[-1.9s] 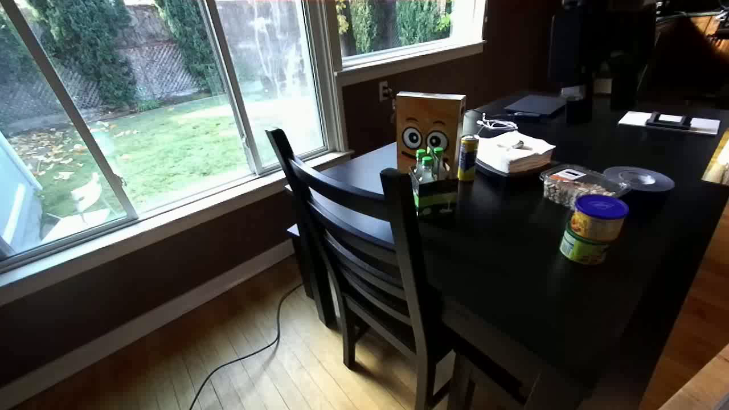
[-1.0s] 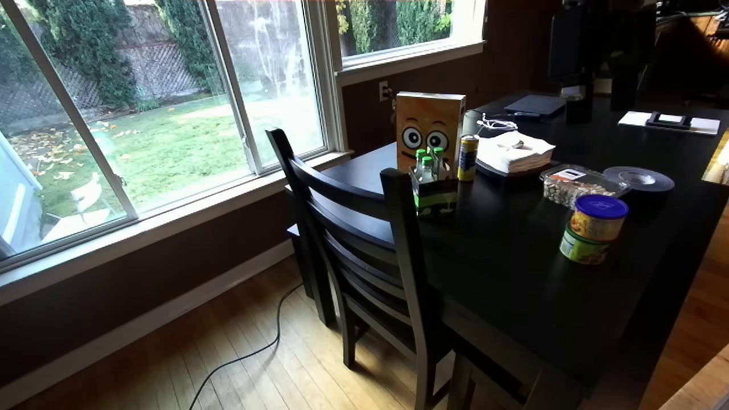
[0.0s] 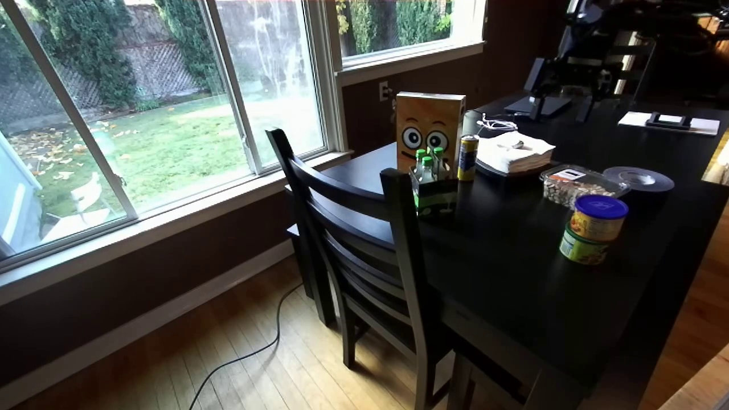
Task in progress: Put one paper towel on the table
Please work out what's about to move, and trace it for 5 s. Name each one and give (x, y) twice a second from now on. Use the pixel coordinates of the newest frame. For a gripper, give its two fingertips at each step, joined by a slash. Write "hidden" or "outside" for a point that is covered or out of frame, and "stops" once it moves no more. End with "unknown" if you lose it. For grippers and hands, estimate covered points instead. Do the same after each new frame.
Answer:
gripper: (581, 121)/(537, 119) (547, 123)/(508, 122) (543, 133)/(507, 132) (535, 139)/(501, 136) (534, 142)/(500, 138) (529, 149)/(505, 146) (528, 152)/(507, 149) (526, 156)/(506, 154) (523, 156)/(506, 154) stops

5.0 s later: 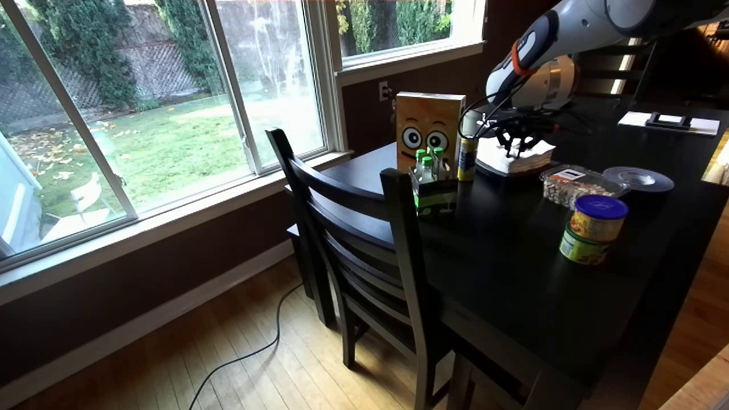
gripper: (518, 157)/(509, 156) (516, 156)/(509, 155) (516, 155)/(509, 154) (515, 155)/(510, 154) (515, 153)/(510, 152) (513, 149)/(511, 148) (511, 148)/(511, 148) (510, 148)/(509, 148) (510, 144)/(510, 144) stops

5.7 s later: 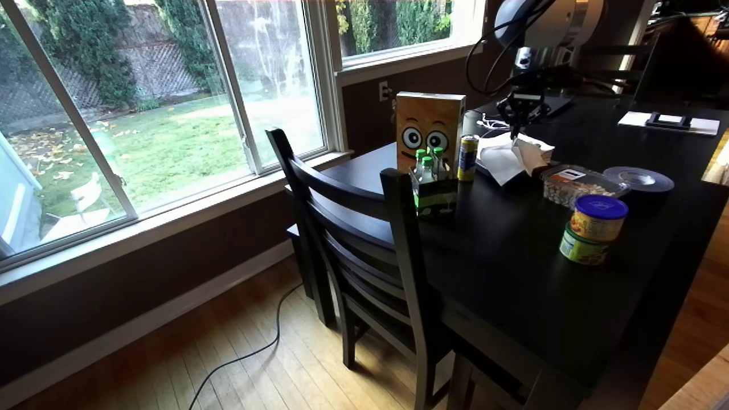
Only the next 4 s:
white paper towel: (513, 156) (521, 163) (518, 174) (517, 187) (511, 191) (499, 201) (490, 210) (490, 214) (491, 219)
gripper: (514, 139)/(514, 139) (515, 139)/(515, 139) (518, 139)/(518, 139) (519, 141)/(519, 141) (516, 143)/(516, 143) (488, 158)/(488, 158) (484, 167)/(478, 170) (519, 132)/(505, 142) (527, 121)/(510, 134)

